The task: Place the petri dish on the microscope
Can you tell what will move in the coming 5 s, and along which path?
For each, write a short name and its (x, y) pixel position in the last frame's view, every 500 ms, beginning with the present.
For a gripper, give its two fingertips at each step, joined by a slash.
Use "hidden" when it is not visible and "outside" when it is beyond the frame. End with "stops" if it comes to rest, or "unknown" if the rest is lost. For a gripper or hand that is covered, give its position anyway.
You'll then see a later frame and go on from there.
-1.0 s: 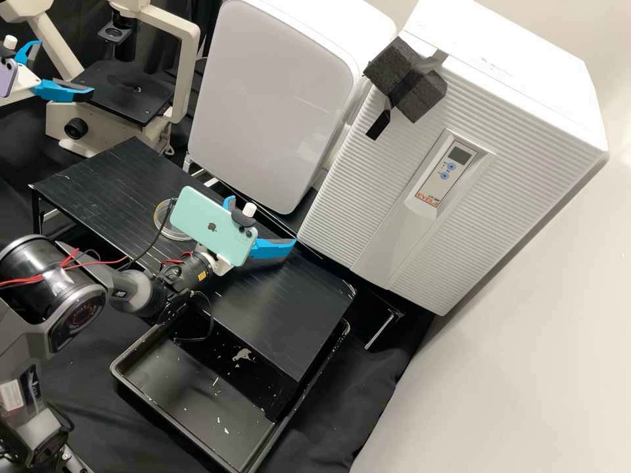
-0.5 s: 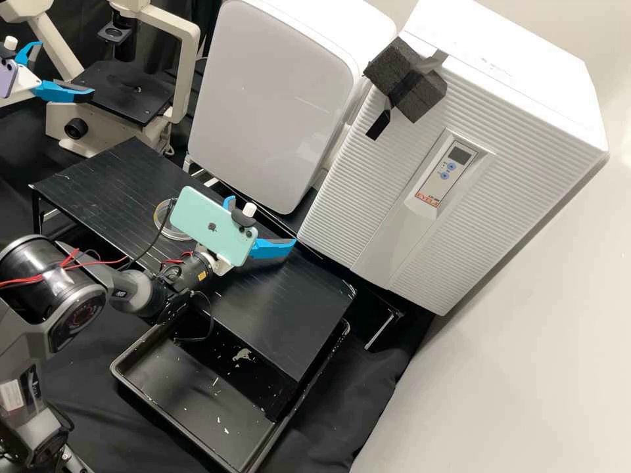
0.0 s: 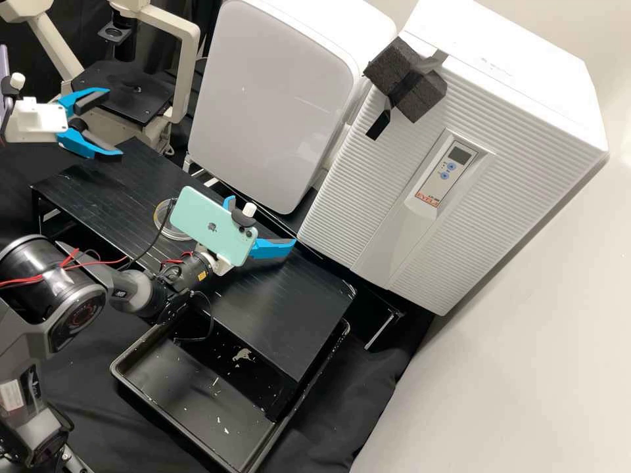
clear petri dish: (176, 220) (176, 220) (176, 220) (176, 220) (176, 220) (176, 220) (176, 220) (176, 220) (177, 220) (177, 219) (172, 206)
left gripper: (122, 153)/(109, 92) (140, 201)/(153, 136) (154, 224)/(170, 163) (164, 240)/(183, 182) (172, 245)/(191, 190) (175, 245)/(194, 191) (175, 244)/(194, 190) (176, 244)/(194, 191) (177, 244)/(194, 192) (181, 241)/(194, 196) (179, 225)/(187, 187)

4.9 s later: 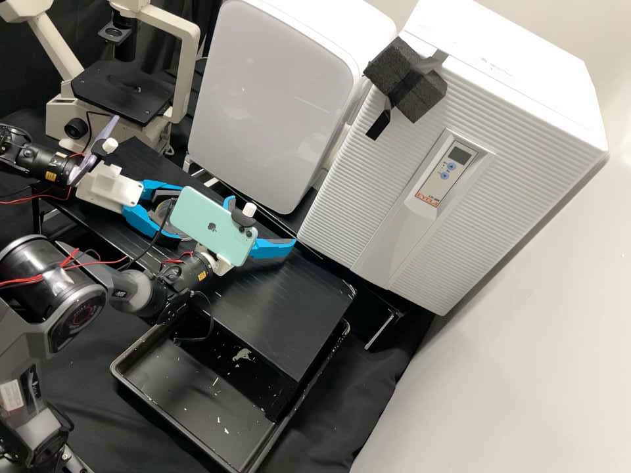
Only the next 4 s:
clear petri dish: (177, 219) (150, 157) (122, 96) (114, 89) (118, 81) (122, 78) stops
left gripper: (183, 238)/(194, 199) (161, 173)/(157, 136) (138, 107)/(119, 74) (132, 101)/(108, 68) (137, 93)/(110, 61) (141, 90)/(114, 58) (144, 95)/(112, 60) (119, 92)/(77, 47) (106, 109)/(58, 55)

